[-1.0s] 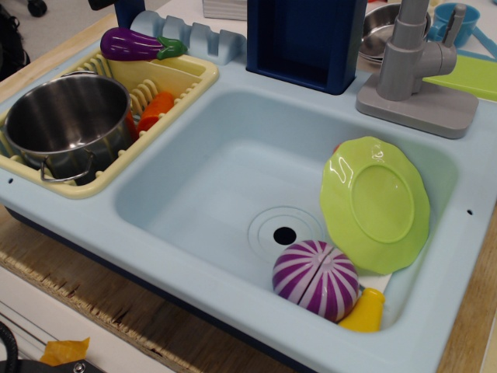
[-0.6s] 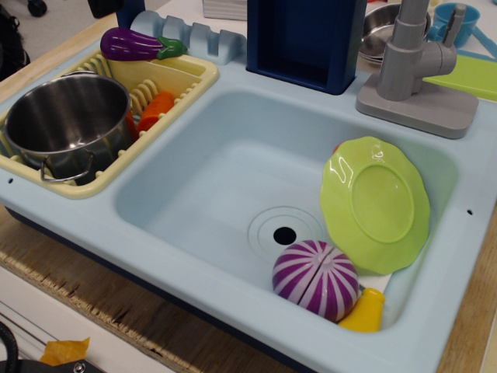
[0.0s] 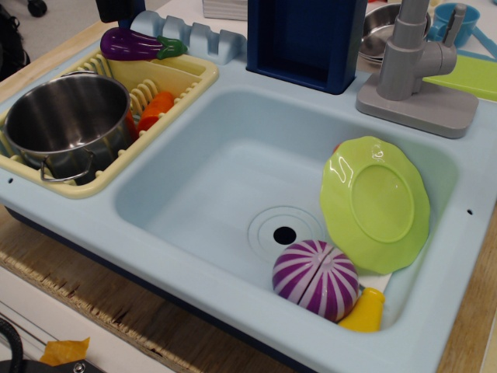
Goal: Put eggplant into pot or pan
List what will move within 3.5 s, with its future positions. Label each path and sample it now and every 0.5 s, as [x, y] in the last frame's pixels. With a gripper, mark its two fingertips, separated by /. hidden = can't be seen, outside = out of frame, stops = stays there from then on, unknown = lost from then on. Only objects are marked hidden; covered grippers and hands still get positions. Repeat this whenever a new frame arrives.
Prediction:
purple toy eggplant: [140, 46] [140, 46] [140, 46] [128, 46] [119, 46] [92, 45] [60, 53] [75, 75]
black robot gripper: [117, 20]/[113, 0] [119, 51]/[115, 18] [126, 50]/[123, 23] [134, 58]/[123, 33] [138, 62]/[122, 39] [114, 61]/[96, 39] [88, 69]/[68, 46] [105, 90]/[83, 66]

